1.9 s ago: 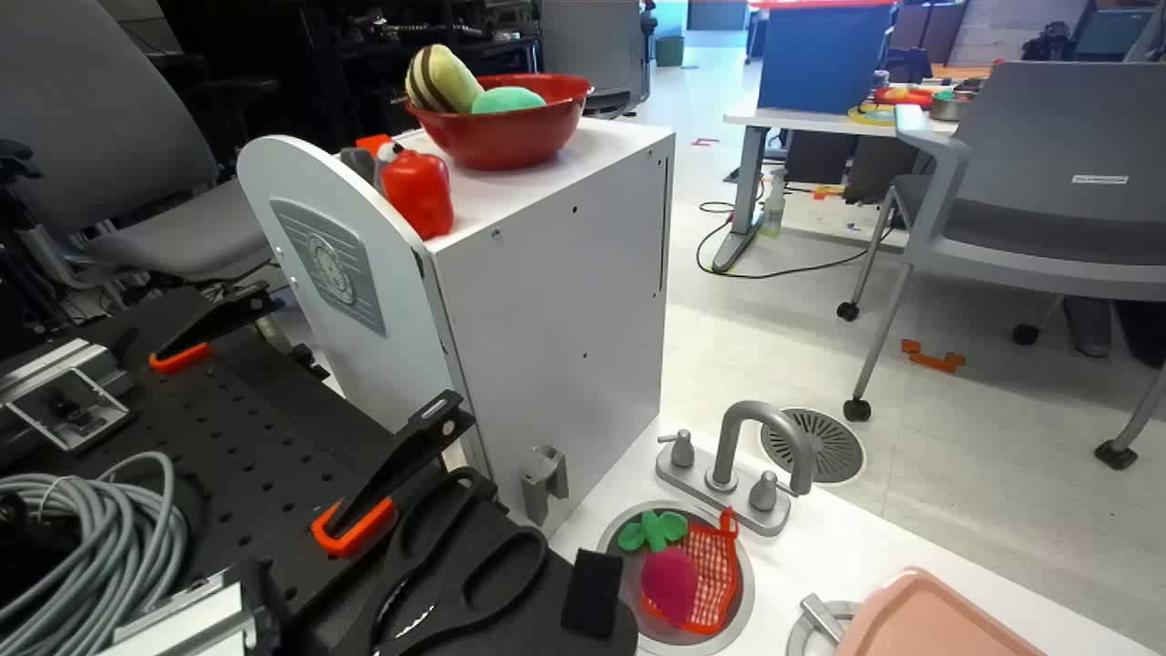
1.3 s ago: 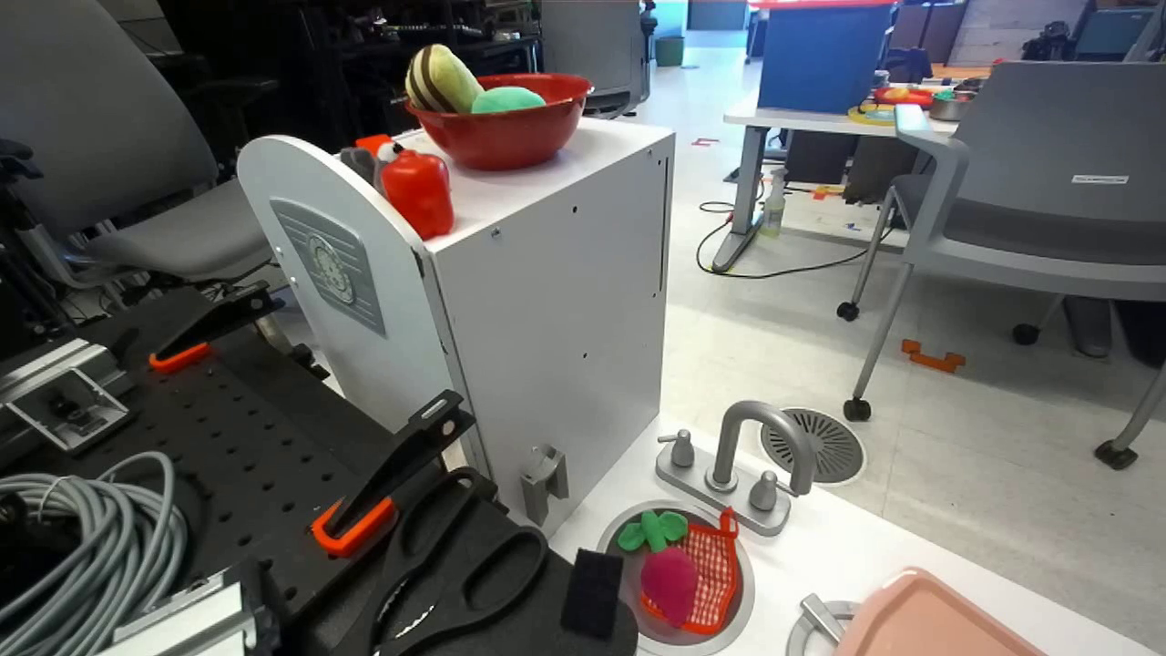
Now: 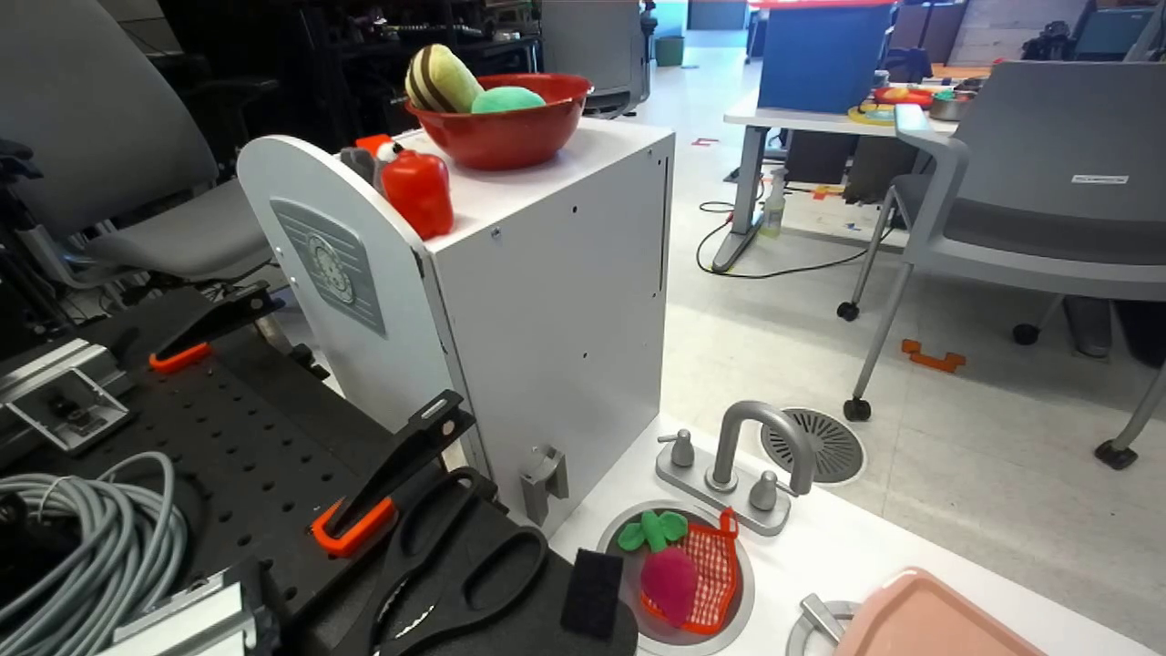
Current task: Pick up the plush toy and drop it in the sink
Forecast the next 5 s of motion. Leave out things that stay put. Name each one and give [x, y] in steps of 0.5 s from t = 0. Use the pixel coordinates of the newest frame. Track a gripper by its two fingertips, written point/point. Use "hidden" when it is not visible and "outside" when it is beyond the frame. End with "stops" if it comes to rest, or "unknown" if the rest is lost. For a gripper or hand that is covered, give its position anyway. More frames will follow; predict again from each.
robot gripper: outside outside outside outside outside outside outside [417, 22]/[443, 11] [409, 45]/[436, 29] stops

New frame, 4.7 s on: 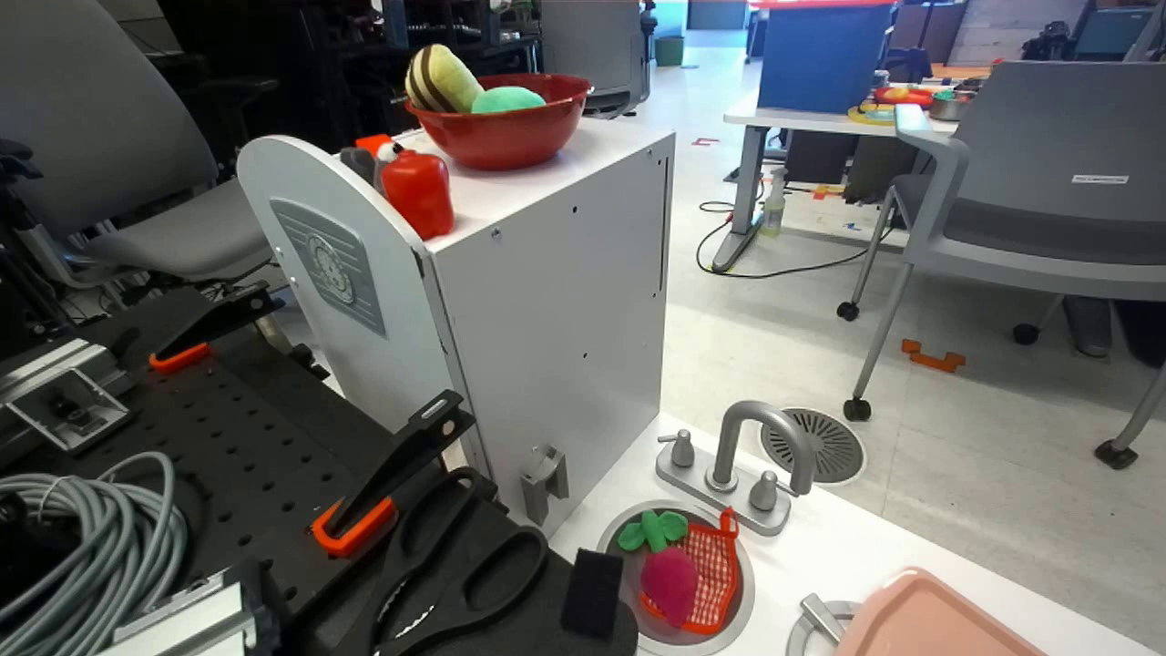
robot gripper: [395, 47]/[426, 33] [413, 49]/[435, 35] [430, 51]/[443, 36] [398, 50]/[445, 47] [353, 46]/[445, 50] [339, 47]/[448, 46] [355, 46]/[463, 42] [371, 44]/[479, 37] [382, 50]/[484, 42] [386, 64]/[473, 59] [402, 79]/[454, 73]

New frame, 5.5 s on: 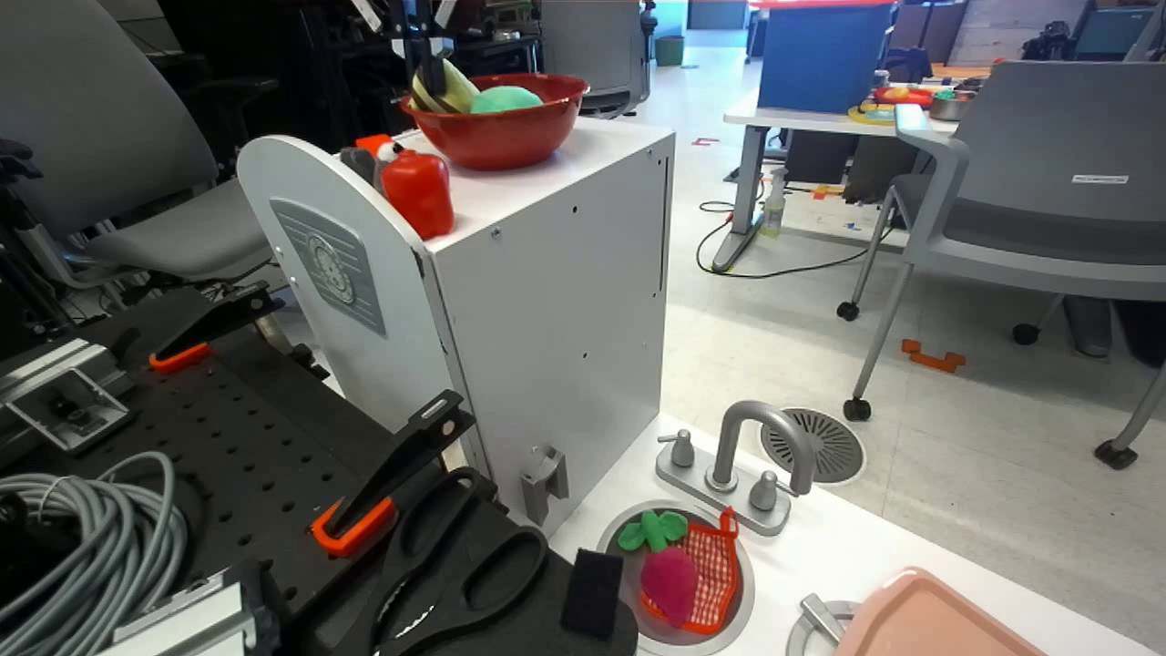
yellow plush toy with brown stripes: [446, 93] [455, 58] [459, 20] hidden hidden hidden hidden [740, 0] [770, 0] [807, 6] [848, 3]
robot gripper: [434, 95]/[426, 80] [444, 49]/[437, 41] [450, 2]/[444, 0] outside outside outside outside outside outside outside outside

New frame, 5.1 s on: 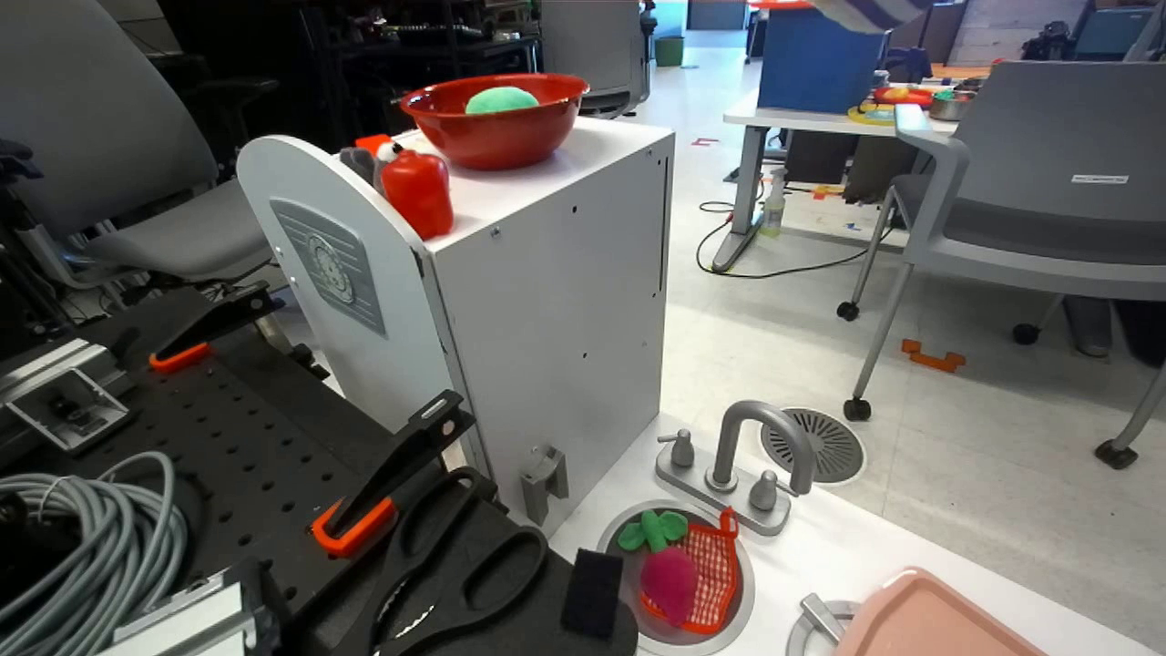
yellow plush toy with brown stripes: [860, 0] [891, 0] [722, 435] [672, 609] stops

